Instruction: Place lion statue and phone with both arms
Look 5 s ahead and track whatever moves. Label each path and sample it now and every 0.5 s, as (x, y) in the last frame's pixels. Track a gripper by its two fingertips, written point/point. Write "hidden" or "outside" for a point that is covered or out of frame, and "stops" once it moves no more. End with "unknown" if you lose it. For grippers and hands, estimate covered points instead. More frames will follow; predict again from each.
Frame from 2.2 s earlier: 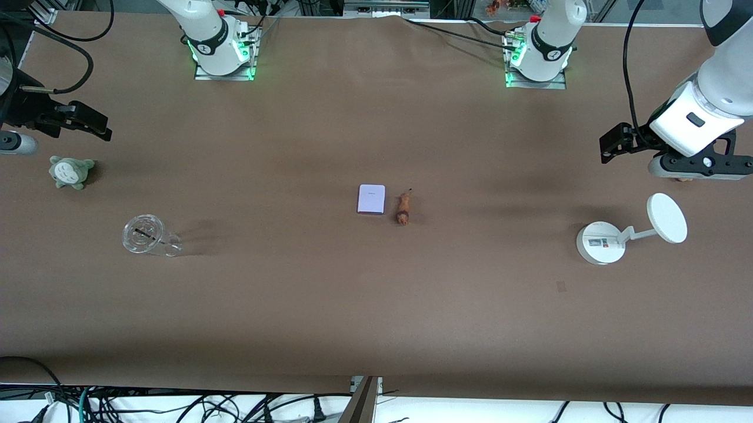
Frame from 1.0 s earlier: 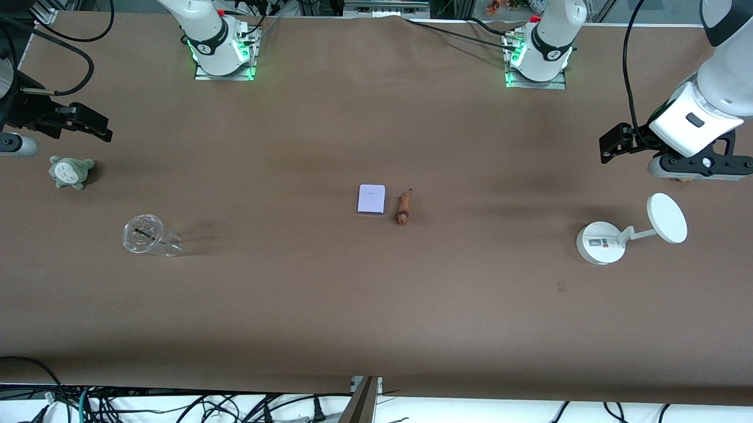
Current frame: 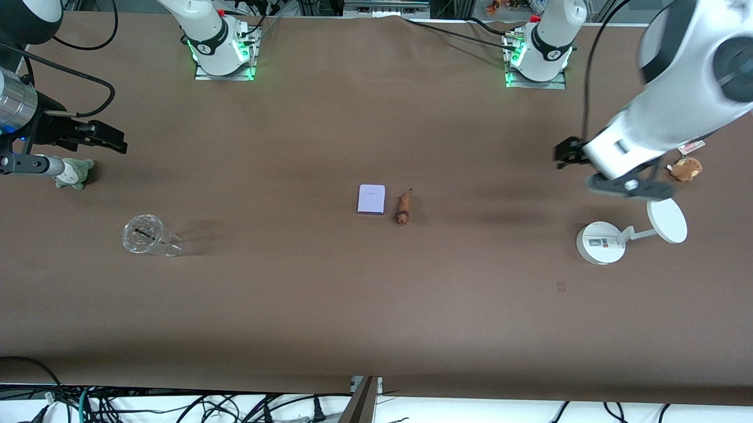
robot's left gripper: (563, 164)/(607, 170) (464, 197)/(501, 201) (393, 205)/(425, 212) (388, 205)/(417, 212) (399, 208)/(410, 211) (451, 216)/(464, 218) (532, 238)/(546, 239) (541, 242)/(554, 244) (543, 240)/(555, 241) (544, 241)/(556, 242) (536, 241)/(568, 243)
robot's right gripper: (79, 148)/(124, 150) (88, 153)/(131, 155) (92, 157)/(135, 159) (98, 164)/(141, 165) (135, 190)/(176, 191) (217, 212)/(255, 216) (286, 208)/(319, 215) (341, 195)/(371, 203) (356, 188)/(385, 195) stops

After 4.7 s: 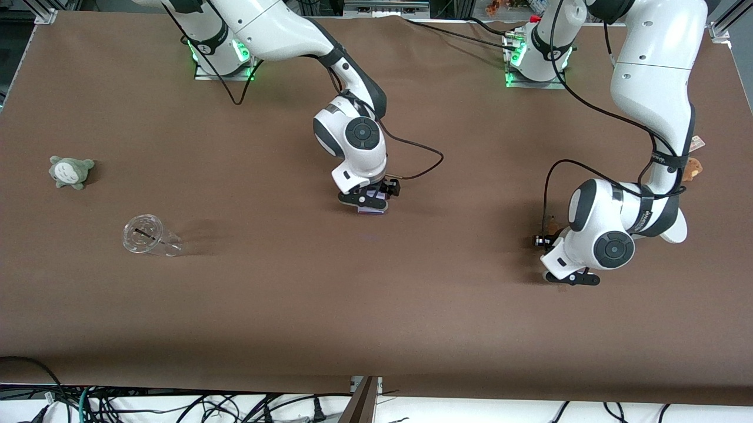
lavender folded phone: (372, 199) (372, 199) (372, 199) (372, 199) (358, 214) (308, 240) (269, 253) (241, 256) (227, 253) (222, 249) (215, 246)
robot's left gripper: (540, 240)/(560, 242) (538, 239)/(571, 241) (540, 235)/(576, 238) (569, 220)/(612, 223) (596, 202)/(645, 203) (608, 202)/(656, 203) (642, 166)/(693, 164) (640, 154)/(689, 152) stops
robot's right gripper: (358, 190)/(387, 195) (358, 194)/(387, 198) (357, 195)/(386, 199) (359, 197)/(384, 200) (354, 208)/(380, 211) (292, 241)/(320, 243) (246, 252)/(274, 254) (229, 255)/(258, 256) (212, 249)/(239, 249) (212, 245)/(238, 245) (201, 245)/(228, 244)

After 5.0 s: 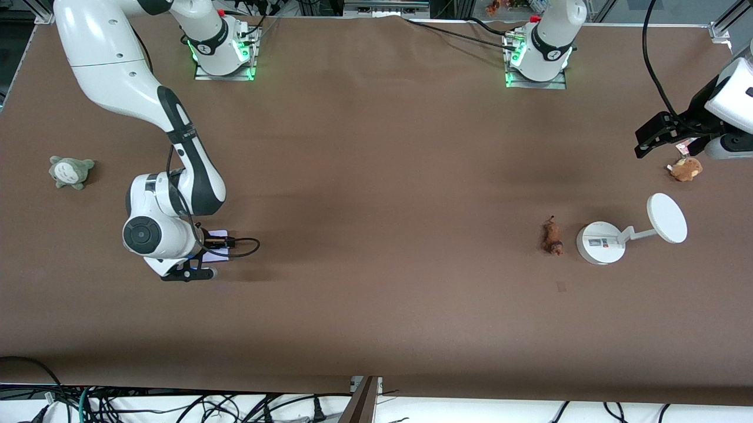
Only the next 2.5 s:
robot's right gripper: (201, 245)/(228, 244) (201, 246)/(232, 245) (169, 251)/(206, 249) (100, 223)/(144, 225) (79, 171)/(127, 173) (62, 145)/(112, 148)

